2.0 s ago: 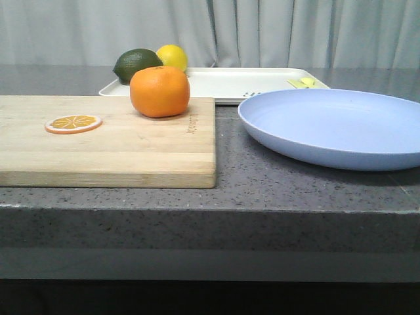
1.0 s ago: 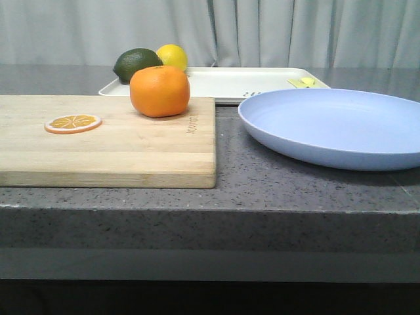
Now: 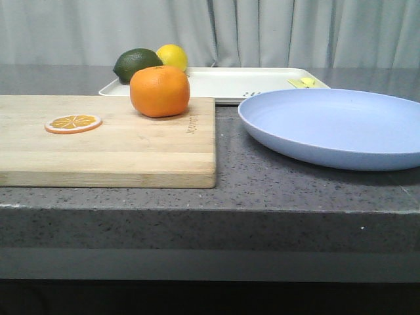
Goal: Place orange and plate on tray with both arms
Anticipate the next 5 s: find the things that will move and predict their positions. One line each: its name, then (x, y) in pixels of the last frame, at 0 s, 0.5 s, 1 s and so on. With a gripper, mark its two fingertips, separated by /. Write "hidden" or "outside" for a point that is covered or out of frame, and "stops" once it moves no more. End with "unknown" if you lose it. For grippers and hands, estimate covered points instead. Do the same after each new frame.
whole orange: (160, 91) (160, 91) (160, 91) (160, 91) (160, 91) (160, 91) (162, 82) (263, 68) (323, 89) (335, 107) (335, 107)
left gripper: outside outside (0, 9)/(37, 12) (67, 28)/(132, 30) (125, 56)/(187, 64) (135, 83)/(192, 97) (136, 85)/(195, 102) (235, 72)/(301, 90) (294, 91)/(359, 111) (306, 76)/(382, 89) outside

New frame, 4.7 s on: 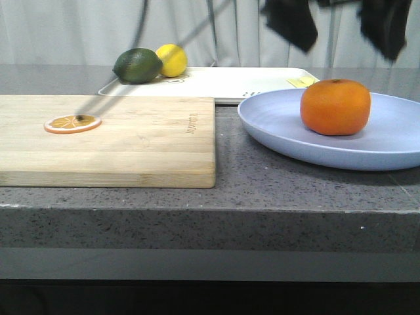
whole orange: (335, 107) (335, 107) (335, 107) (335, 107) (335, 107) (335, 107) (332, 105) (328, 105) (321, 88) (312, 66) (276, 65)
light blue plate: (344, 129) (344, 129) (344, 129) (344, 129) (344, 129) (344, 129) (341, 128) (337, 127) (330, 109) (321, 85) (283, 80)
right gripper: outside outside outside outside outside (408, 99)/(419, 144) (412, 113)/(419, 146) (416, 126)/(419, 149) (409, 110)/(416, 130) (400, 89)/(410, 105) (351, 85)/(357, 99)

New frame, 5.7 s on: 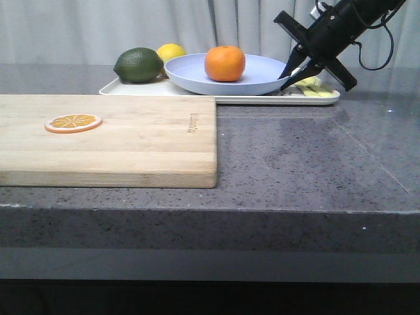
right gripper: (279, 79)/(282, 89) (275, 78)/(284, 90) (271, 77)/(286, 90) (293, 30)/(316, 43) outside outside outside outside outside outside outside

